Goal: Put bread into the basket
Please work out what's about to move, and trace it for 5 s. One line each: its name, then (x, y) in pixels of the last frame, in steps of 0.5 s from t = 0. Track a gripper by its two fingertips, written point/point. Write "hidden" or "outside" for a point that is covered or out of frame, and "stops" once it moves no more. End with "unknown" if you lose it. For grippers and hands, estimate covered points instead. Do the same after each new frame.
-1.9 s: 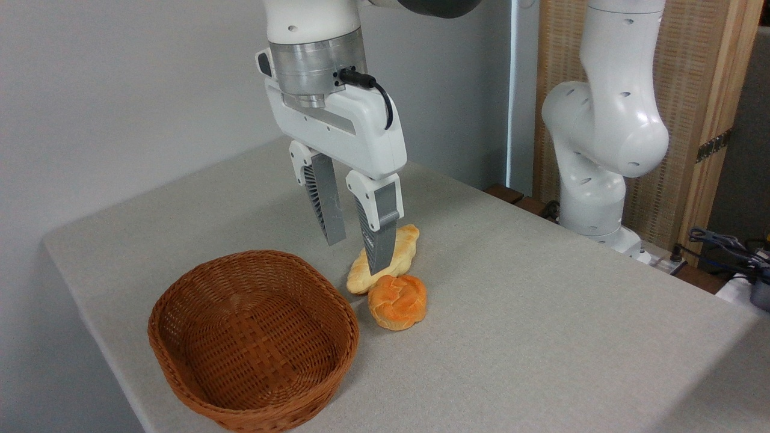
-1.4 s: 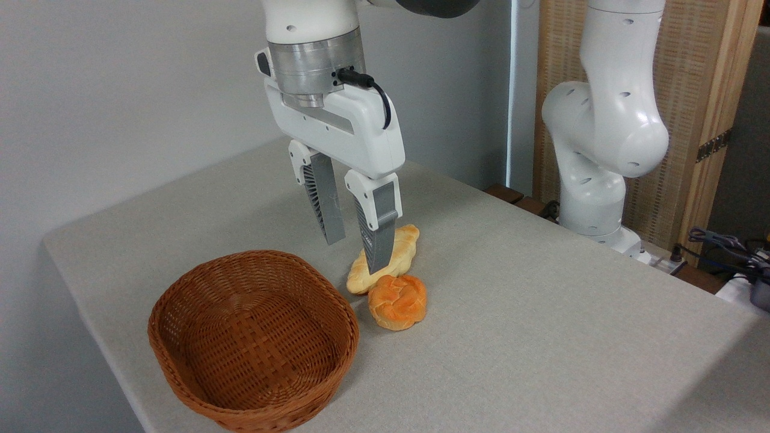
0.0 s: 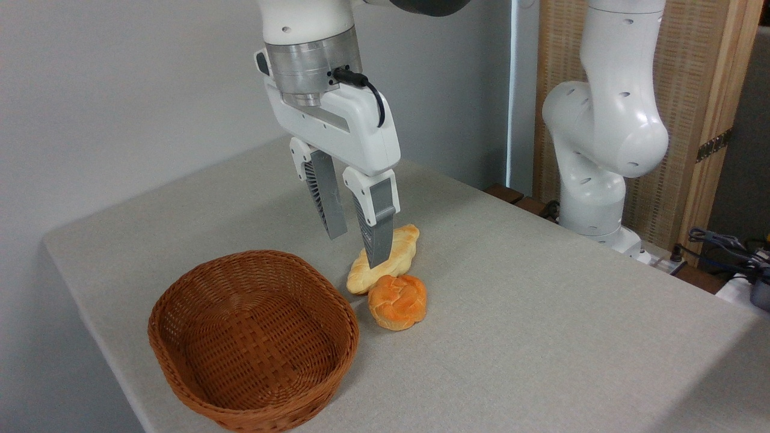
robot gripper: (338, 236)/(379, 263) (339, 236)/(380, 263) (342, 236)/(383, 263) (345, 242)/(387, 271) (349, 248)/(392, 277) stops

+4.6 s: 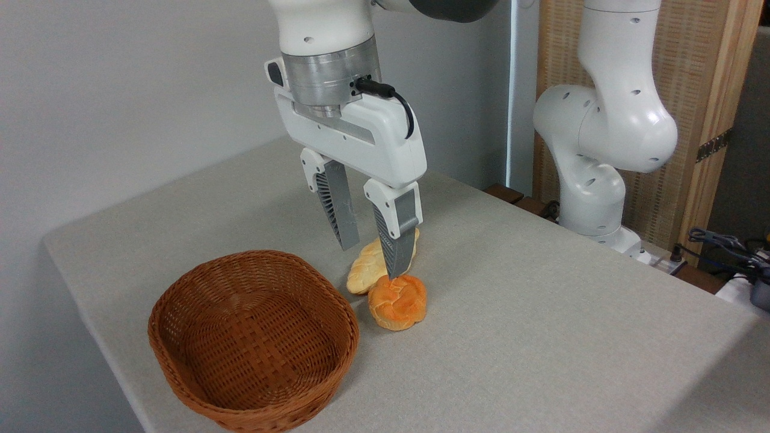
robot gripper: (351, 247)/(398, 275) (351, 247)/(398, 275) (359, 253)/(403, 283) (369, 258)/(407, 290) (373, 261)/(407, 293) (377, 264)/(407, 296) (379, 273)/(407, 306) (383, 275)/(410, 308) (385, 281)/(413, 314) stops

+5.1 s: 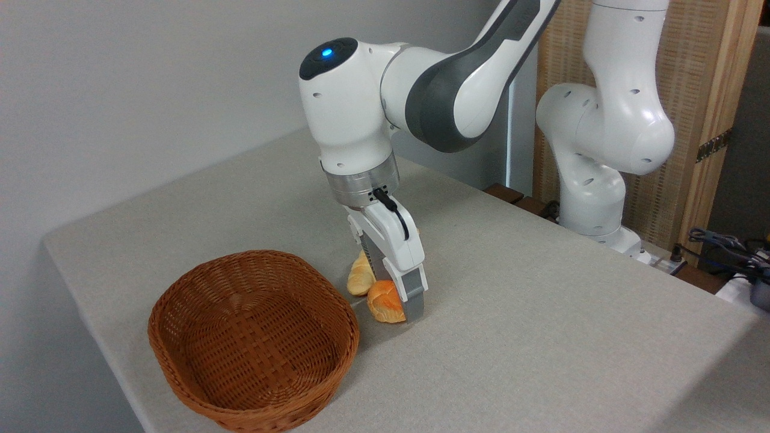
round orange bread roll: (395, 300) (396, 301) (397, 302) (397, 301) (395, 298) (391, 294) (385, 286) (374, 281) (355, 287) (330, 291) (309, 300)
robot gripper: (385, 286)/(415, 319) (386, 287)/(414, 318) (389, 291)/(410, 314) (388, 290)/(410, 312) (387, 287)/(408, 308) (384, 282)/(405, 305) (378, 274)/(401, 297) (366, 269)/(390, 293) (348, 273)/(372, 298) (324, 277)/(348, 304) (303, 285)/(327, 314)

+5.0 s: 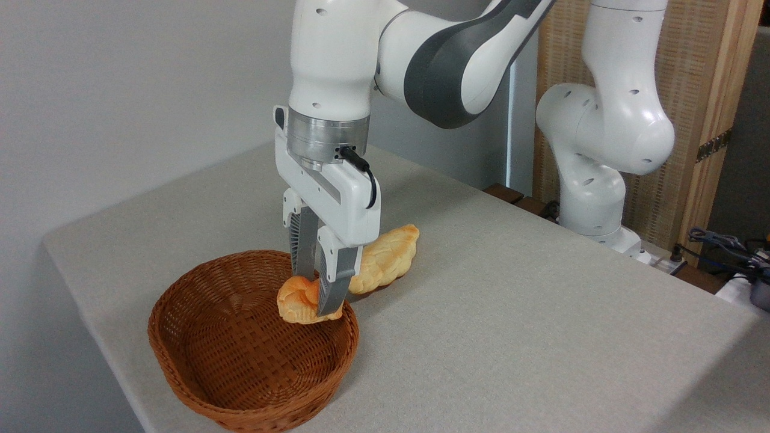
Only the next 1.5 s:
round orange bread roll: (309, 300) (304, 341) (306, 357) (306, 357)
robot gripper: (303, 285)/(327, 314) (300, 281)/(331, 318) (304, 275)/(337, 312) (326, 255)/(363, 290)

